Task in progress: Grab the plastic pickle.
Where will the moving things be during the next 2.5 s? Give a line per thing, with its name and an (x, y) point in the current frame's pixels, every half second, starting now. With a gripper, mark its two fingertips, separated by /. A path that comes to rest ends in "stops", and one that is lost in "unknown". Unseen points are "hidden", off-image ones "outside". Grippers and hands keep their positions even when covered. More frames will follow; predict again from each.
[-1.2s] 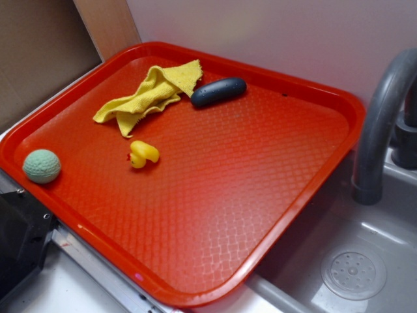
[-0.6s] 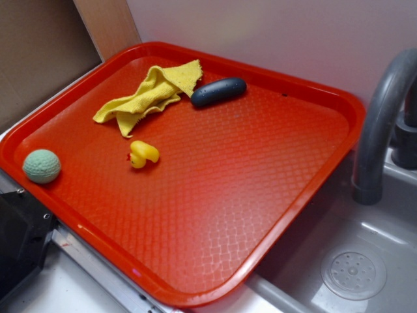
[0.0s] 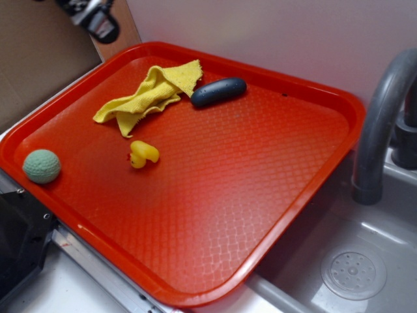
dark green plastic pickle: (218, 92) (218, 92) (218, 92) (213, 93) (203, 95) (154, 40)
robot's right gripper: outside/(122, 9) (170, 9)/(185, 27) (210, 51)/(222, 71) (224, 73)/(232, 91) (213, 70)/(223, 86) (145, 18)/(165, 30)

